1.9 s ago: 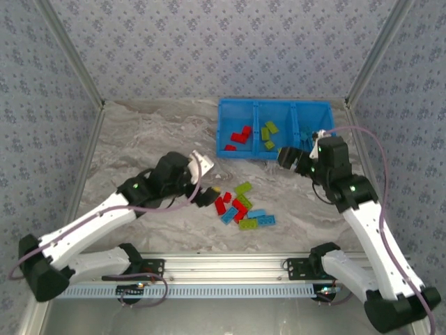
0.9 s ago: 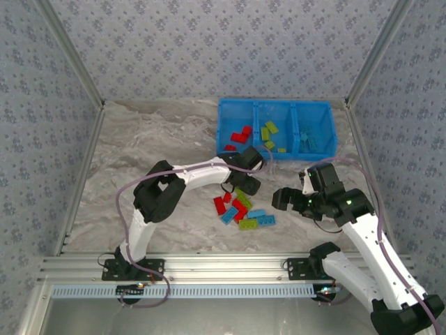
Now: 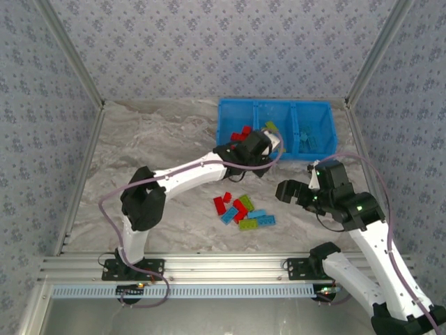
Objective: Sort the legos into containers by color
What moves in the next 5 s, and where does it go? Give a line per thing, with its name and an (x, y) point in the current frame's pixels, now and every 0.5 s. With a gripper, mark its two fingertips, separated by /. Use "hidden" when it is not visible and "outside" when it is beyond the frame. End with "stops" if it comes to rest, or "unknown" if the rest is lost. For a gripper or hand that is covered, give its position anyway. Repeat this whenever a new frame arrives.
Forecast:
small red brick: (227, 198) (227, 198) (227, 198) (227, 198) (227, 198) (226, 199) hidden hidden hidden (235, 144) (235, 144)
robot's left gripper: (261, 157)/(267, 162) (270, 117)/(281, 124) (256, 137)/(267, 143) (220, 186)/(232, 191) (228, 188)/(238, 192) (226, 192)/(233, 196) (227, 191)/(231, 193) (239, 119)/(244, 121) (229, 126)/(240, 130) (209, 184)/(220, 207) (197, 198)/(206, 228)
robot's right gripper: (279, 192)/(302, 200) (284, 189)/(307, 199) (285, 189)/(308, 199) (276, 185)/(299, 195) (278, 188)/(302, 198) (276, 189)/(300, 199) (266, 193)/(288, 200) (268, 188)/(291, 196) (271, 189)/(294, 197) (247, 213)/(272, 213) (246, 215)/(265, 211)

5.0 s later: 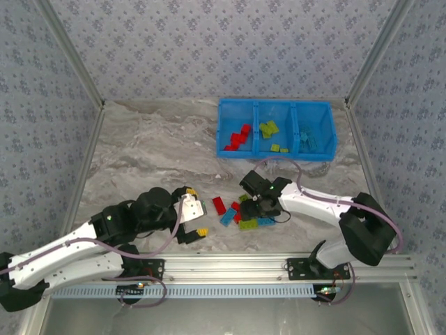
long blue brick: hidden (254, 215) hidden hidden hidden hidden (316, 152) stops
long red brick: (219, 205) (219, 205) (219, 205) (219, 205) (219, 205) (219, 205) (218, 206) (218, 199) (226, 155) (230, 129) (227, 132)
robot's left gripper: (197, 198)/(206, 228) (195, 200)/(204, 230) (196, 200)/(205, 229) (208, 187)/(223, 213) (177, 190)/(203, 192) (198, 194)/(222, 187) (208, 206)/(224, 197) (209, 205)/(215, 201) (221, 160)/(228, 158) (225, 114)/(237, 111) (213, 136)/(226, 136)
robot's right gripper: (246, 215)/(266, 211) (243, 214)/(265, 211) (252, 210)/(267, 209) (307, 146)/(321, 154) (312, 122)/(328, 134) (277, 153)/(300, 160) (263, 193)/(289, 191) (258, 197)/(284, 194) (256, 189)/(281, 185) (265, 189)/(292, 190) (260, 198)/(287, 198)

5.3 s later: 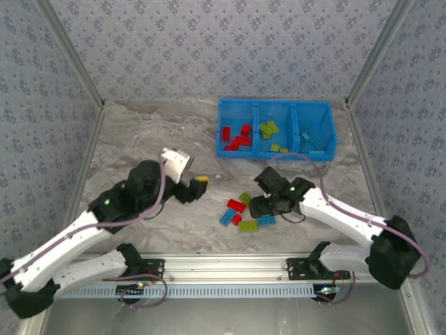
long green brick: (247, 200) (247, 199) (247, 198) (245, 196) (242, 192) hidden hidden hidden (281, 135) stops
long red brick: (236, 206) (234, 205) (233, 204) (233, 204) (229, 203) (227, 203) (226, 203) (226, 203) (226, 203) (226, 203) hidden
robot's left gripper: (189, 166)/(207, 177) (177, 183)/(196, 205) (203, 204)/(211, 232) (212, 210)/(216, 239) (211, 209)/(216, 238) (211, 209)/(217, 237) (211, 208)/(216, 237) (192, 188)/(214, 202) (194, 194)/(218, 190) (212, 201)/(236, 207) (221, 202)/(236, 208)
robot's right gripper: (255, 210)/(274, 207) (248, 210)/(261, 205) (251, 204)/(257, 202) (250, 198)/(264, 194) (245, 205)/(261, 198) (237, 194)/(247, 189) (248, 186)/(253, 185) (273, 125)/(282, 126) (270, 136)/(290, 139) (259, 194)/(284, 193) (260, 202)/(282, 202)

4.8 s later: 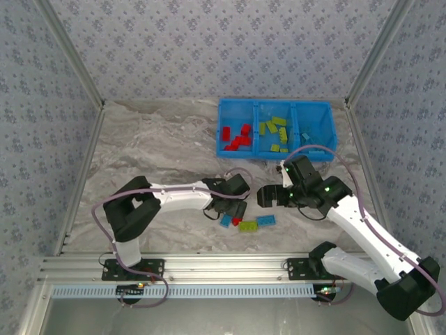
long blue brick: (266, 221) (266, 221) (266, 221) (266, 221) (266, 221) (266, 221) (268, 223) hidden hidden (311, 143) hidden
robot's left gripper: (218, 203)/(238, 210) (222, 200)/(236, 205) (228, 141)/(244, 143) (226, 117)/(244, 118) (224, 147)/(242, 157) (196, 182)/(208, 208) (198, 195)/(203, 224) (199, 200)/(202, 230) (193, 195)/(197, 225) (190, 196)/(195, 225) (195, 199)/(198, 229)
robot's right gripper: (261, 198)/(285, 198) (263, 208)/(284, 207) (276, 205)/(298, 206) (276, 204)/(299, 206) (271, 214)/(294, 220) (257, 214)/(279, 229) (261, 218)/(274, 229) (271, 215)/(276, 219) (307, 147)/(312, 151) (307, 127)/(319, 137) (266, 168)/(289, 173)

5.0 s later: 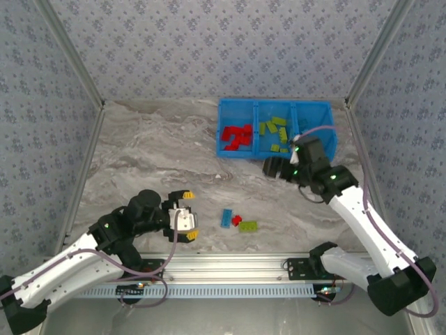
long green brick: (247, 226) hidden hidden hidden hidden hidden (267, 135) stops
long blue brick: (226, 218) (226, 218) (226, 218) (226, 218) (226, 218) (226, 218) (226, 218) (226, 218) (226, 218) (229, 210) (237, 188)
robot's left gripper: (195, 199)/(198, 229) (205, 204)/(205, 235) (207, 206)/(207, 237) (207, 206)/(207, 236) (202, 199)/(206, 228) (195, 189)/(205, 217) (186, 182)/(206, 183) (215, 203)/(234, 202) (218, 212)/(231, 210) (224, 199)/(231, 197) (232, 170)/(237, 164)
robot's right gripper: (267, 166)/(289, 171) (238, 226)/(263, 221) (237, 228)/(256, 225) (248, 222)/(264, 220) (277, 144)/(292, 149) (269, 122)/(288, 128) (262, 135)/(286, 138) (258, 194)/(283, 191) (259, 196)/(285, 193) (264, 195)/(288, 198) (236, 185)/(254, 181)

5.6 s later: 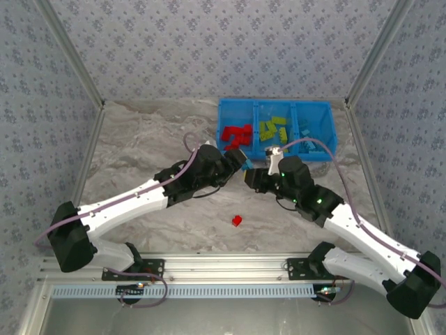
long blue brick: (246, 163) hidden hidden (314, 131) stops
small red brick: (237, 221) (237, 221) hidden hidden hidden hidden hidden hidden hidden hidden (243, 121)
robot's left gripper: (233, 170)/(243, 158) (216, 178)/(231, 185) (211, 192)/(225, 209) (222, 202)/(236, 218) (235, 216)/(246, 224) (235, 218)/(243, 223) (230, 219)/(246, 227) (231, 227)/(242, 229) (234, 210)/(239, 211) (237, 121)/(243, 122) (233, 101)/(245, 103)
robot's right gripper: (245, 172)/(250, 172) (313, 135)/(318, 138) (310, 112)/(322, 119) (290, 145)/(306, 152) (288, 175)/(309, 184) (276, 194)/(296, 202) (278, 205)/(298, 213) (277, 206)/(298, 214) (277, 209)/(298, 218) (281, 196)/(302, 206) (283, 195)/(304, 205)

